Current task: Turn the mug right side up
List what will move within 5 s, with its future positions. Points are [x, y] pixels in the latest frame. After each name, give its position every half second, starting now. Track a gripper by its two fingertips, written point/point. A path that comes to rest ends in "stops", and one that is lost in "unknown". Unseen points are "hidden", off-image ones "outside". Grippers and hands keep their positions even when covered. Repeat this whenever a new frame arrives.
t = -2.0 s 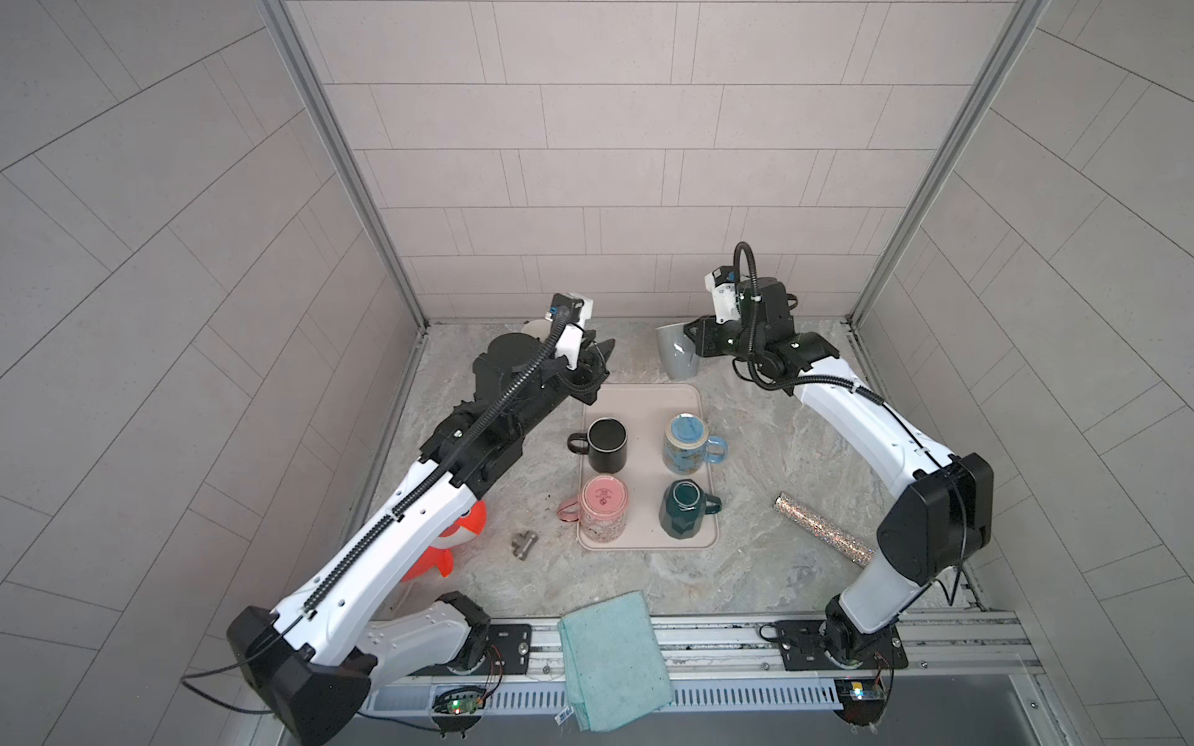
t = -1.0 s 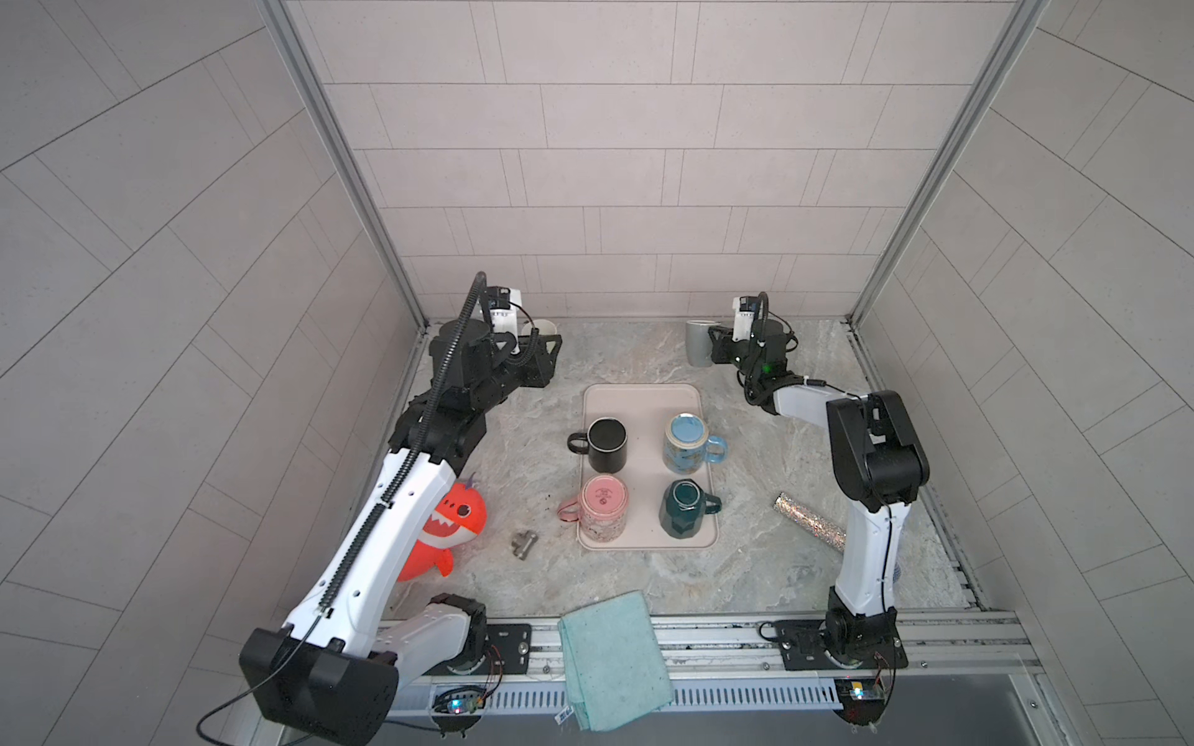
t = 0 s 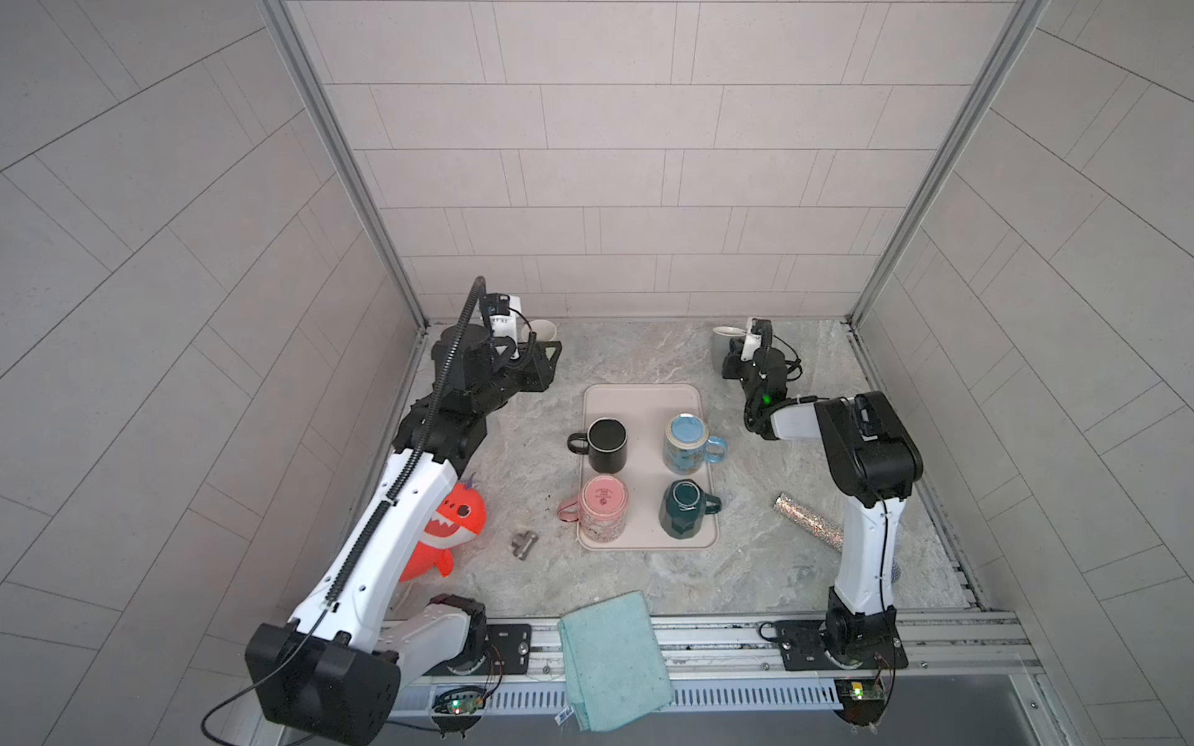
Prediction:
left gripper: [541, 341]/[562, 343] [541, 341]/[563, 343] [540, 343]/[563, 345] [539, 345]/[562, 349] [537, 347]/[562, 351] [536, 349]/[560, 353] [527, 359]/[548, 366] [517, 369]/[534, 381] stops
right gripper: [729, 341]/[735, 343] [728, 345]/[738, 347] [726, 350]/[740, 352] [723, 358]/[743, 358] [722, 364]/[744, 364] [722, 373]/[744, 372] [719, 392]/[738, 403] [715, 416]/[732, 441] [709, 439]/[741, 461] [708, 435]/[728, 468] [710, 426]/[722, 458]

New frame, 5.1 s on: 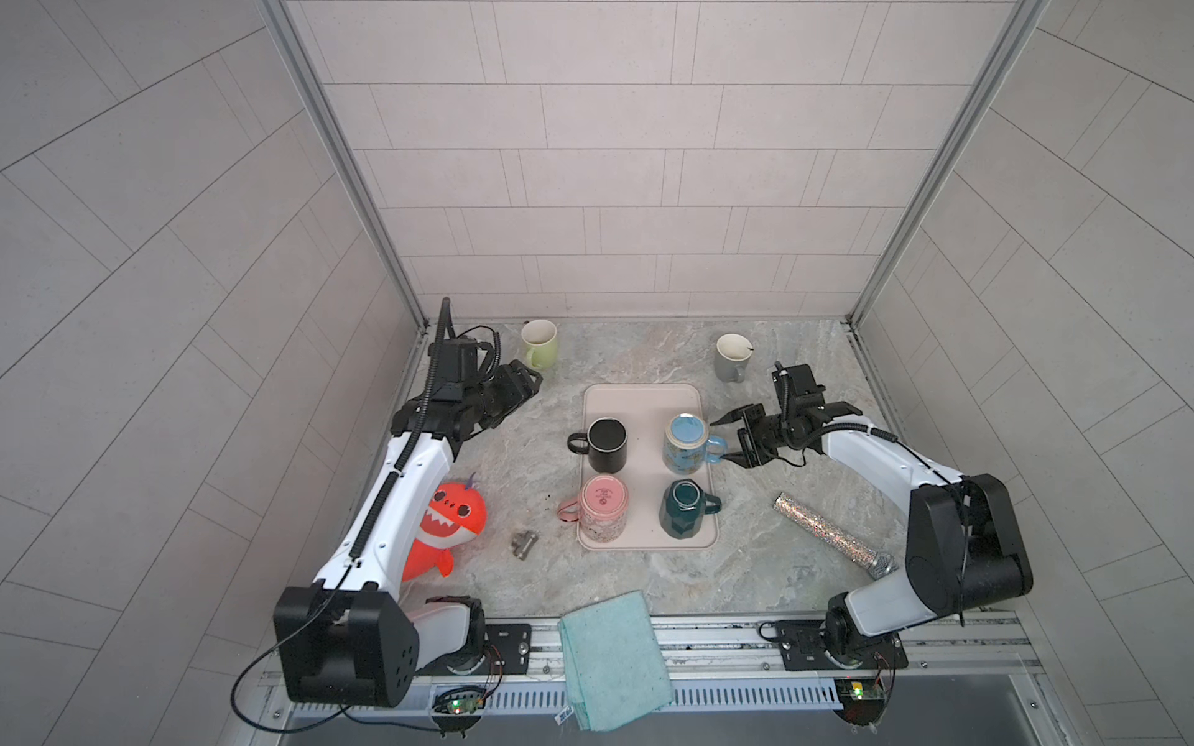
light blue mug with yellow inside: [688, 444] [687, 448] [686, 451] [685, 455] [677, 446] [661, 431] [646, 423] [638, 420] [635, 412] [634, 405] [635, 402]
left gripper: [520, 362]/[543, 377] [519, 361]/[542, 376] [518, 360]/[540, 375] [515, 360]/[537, 375] [516, 355]/[541, 370] [520, 331]/[548, 343] [560, 339]/[584, 334] [600, 374]/[618, 354] [609, 395]/[625, 373] [615, 410]/[628, 383] [619, 412]/[630, 389]
right gripper: [711, 423]/[720, 455] [708, 431]/[713, 450] [704, 433]/[708, 445] [698, 431]/[705, 440] [685, 417]/[693, 423] [663, 409]/[670, 414] [643, 415]/[650, 420] [636, 420]/[642, 426] stops

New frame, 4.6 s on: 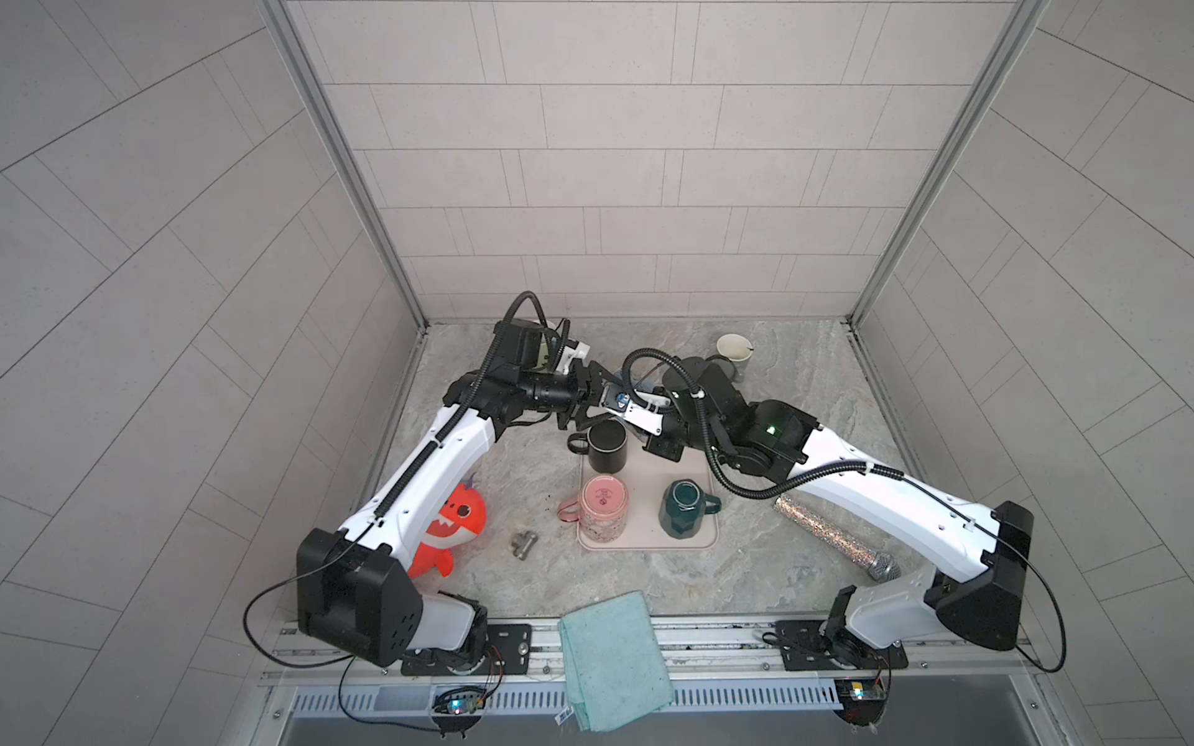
light blue mug with yellow inside: [634, 403] [636, 401] [636, 397] [635, 393] [633, 383] [631, 384] [629, 386] [619, 353] [602, 342] [599, 334] [599, 332]
left gripper: [616, 412]/[629, 384] [620, 412]/[630, 391] [625, 406]/[629, 397] [625, 400]/[629, 392] [627, 387]/[630, 379] [636, 373]/[641, 365] [649, 356]/[655, 349] [643, 334]/[647, 327] [630, 335]/[633, 330] stops
right gripper: [629, 418]/[634, 425] [627, 419]/[634, 427] [623, 422]/[638, 418] [621, 420]/[643, 412] [621, 413]/[645, 402] [638, 405]/[660, 391] [659, 397]/[677, 379] [674, 410]/[693, 391] [679, 417]/[698, 399] [672, 418]/[691, 399] [666, 416]/[685, 397]

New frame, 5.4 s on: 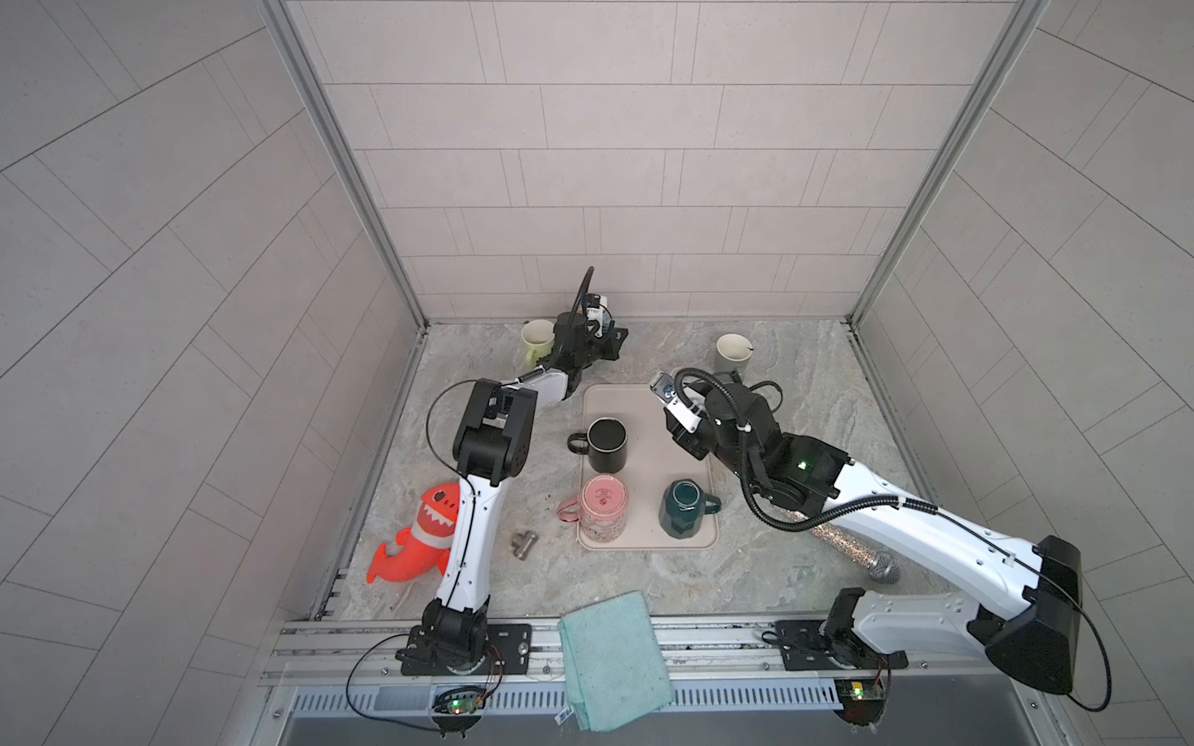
left gripper: [623, 336]/[629, 330] [623, 338]/[629, 332] [619, 336]/[630, 332] [613, 337]/[630, 337] [611, 324]/[630, 326] [582, 343]/[602, 355] [553, 390]/[572, 404] [563, 457]/[577, 431] [570, 452]/[582, 431] [580, 450]/[587, 437] [584, 448]/[588, 440]
right gripper: [666, 416]/[685, 397] [664, 416]/[683, 397] [664, 416]/[683, 397] [664, 415]/[684, 397] [665, 410]/[687, 400] [664, 420]/[688, 414] [664, 433]/[688, 429] stops

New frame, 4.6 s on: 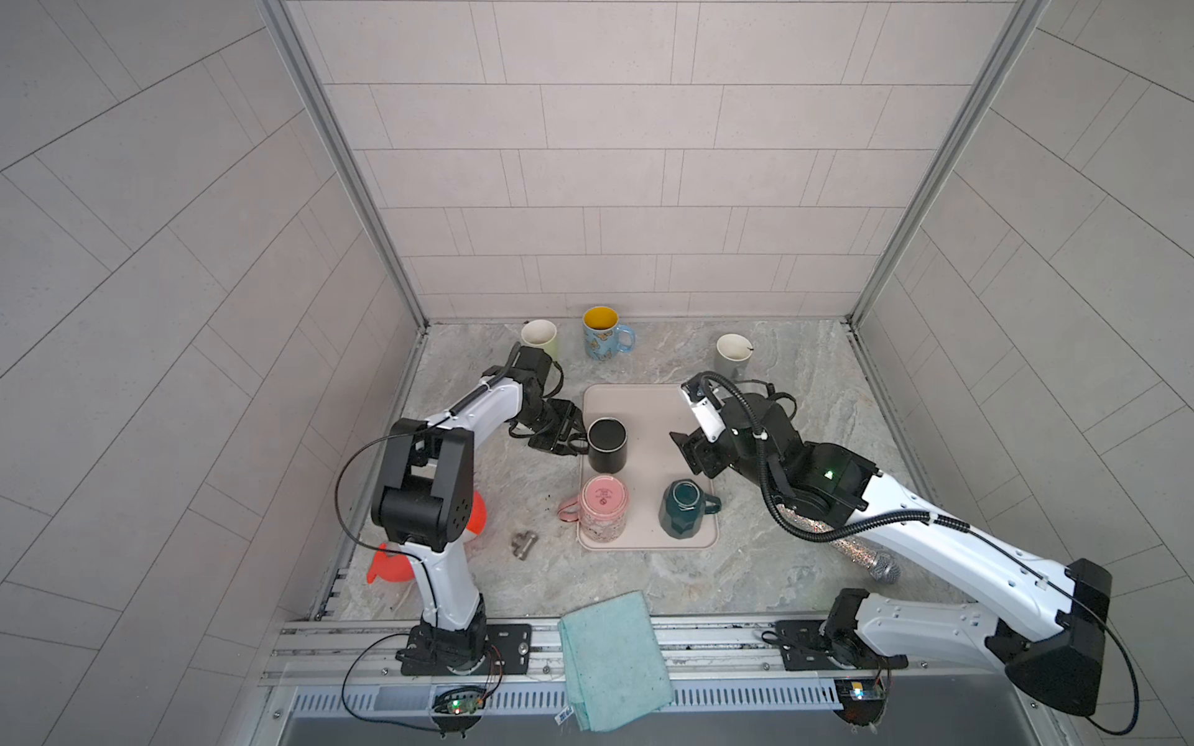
black mug: [603, 446] [603, 446] [606, 453] [609, 419] [619, 406] [628, 401] [633, 393] [638, 388] stops
left gripper: [582, 449]/[588, 438] [584, 448]/[588, 440] [586, 451]/[590, 442] [590, 413]/[595, 405] [605, 393]/[610, 384] [616, 390]/[622, 385] [619, 391]/[626, 393] [624, 392]/[631, 397] [630, 392]/[637, 397] stops
right gripper: [670, 433]/[694, 431] [668, 433]/[692, 431] [670, 435]/[694, 431] [671, 433]/[694, 429] [675, 425]/[697, 421] [670, 405]/[689, 407] [658, 380]/[672, 391] [647, 365]/[658, 382] [636, 364]/[646, 382] [625, 364]/[634, 382] [625, 370]/[631, 382]

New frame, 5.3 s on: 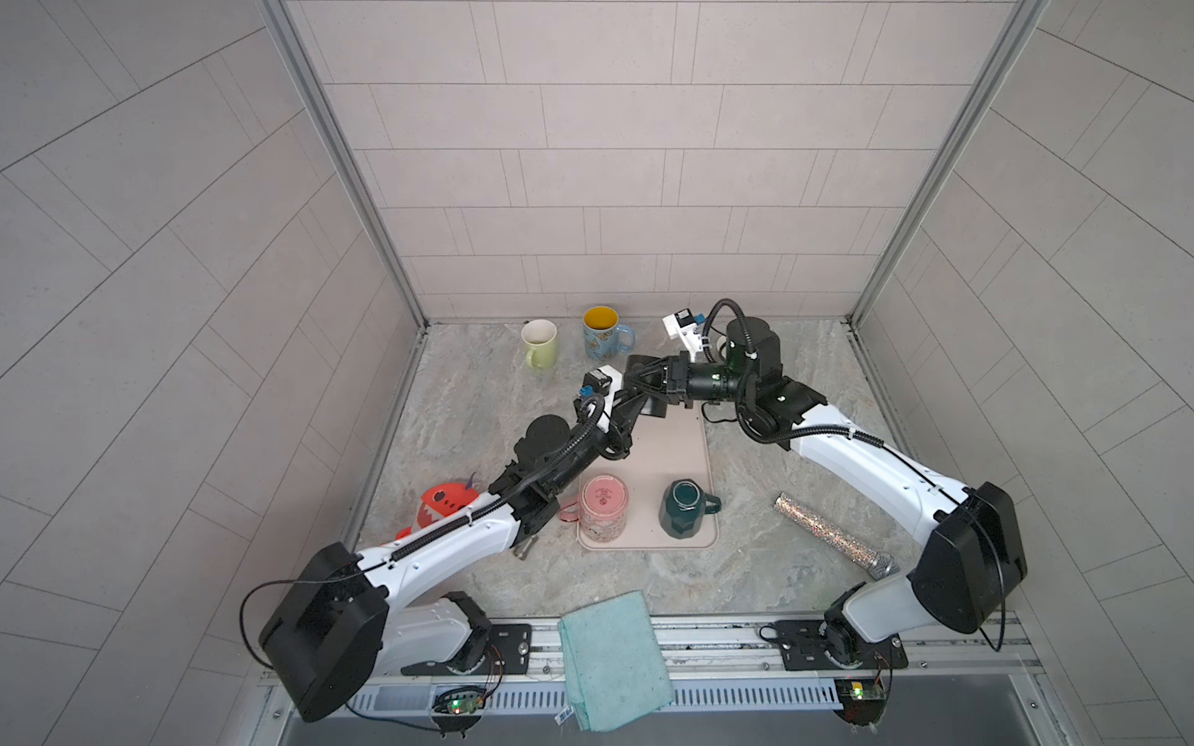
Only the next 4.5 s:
black mug: [644, 386] [654, 379] [660, 369] [661, 358] [664, 339] stops
left gripper: [631, 390]/[647, 397] [603, 380]/[631, 388] [573, 367]/[599, 368] [560, 361]/[583, 359] [562, 364]/[584, 364] [562, 360]/[584, 358] [563, 362]/[586, 364] [557, 364]/[580, 366] stops
right gripper: [625, 373]/[629, 382] [632, 372]/[636, 380] [637, 369]/[641, 378] [639, 361]/[643, 369] [644, 341]/[649, 351] [640, 347]/[648, 357] [632, 358]/[649, 349] [649, 367]/[668, 357] [665, 375]/[687, 366] [711, 433]/[731, 416]

